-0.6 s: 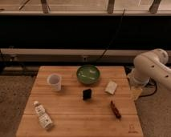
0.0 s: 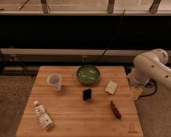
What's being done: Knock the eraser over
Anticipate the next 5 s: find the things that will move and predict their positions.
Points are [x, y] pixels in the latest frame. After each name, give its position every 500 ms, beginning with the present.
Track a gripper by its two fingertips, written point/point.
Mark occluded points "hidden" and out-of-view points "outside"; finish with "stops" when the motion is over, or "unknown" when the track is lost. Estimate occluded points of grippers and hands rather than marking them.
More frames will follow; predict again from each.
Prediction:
robot's right gripper: [132, 100]/[127, 81] [132, 100]/[127, 81] [132, 101]/[126, 82] [130, 102]/[124, 83] [129, 103]/[122, 84] [128, 104]/[121, 85] [127, 105]/[119, 86] [125, 106]/[117, 88] [123, 107]/[114, 89] [120, 108]/[110, 91] [115, 107]/[108, 95]

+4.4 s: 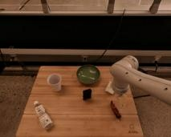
robot's right gripper: [120, 108]/[111, 91] [116, 108]/[109, 94] [109, 103]/[107, 100] [105, 102]/[103, 99] [100, 102]/[98, 99] [98, 101]/[96, 99] [96, 100]/[94, 98] [94, 100]/[92, 97] [93, 99]/[91, 97] stops

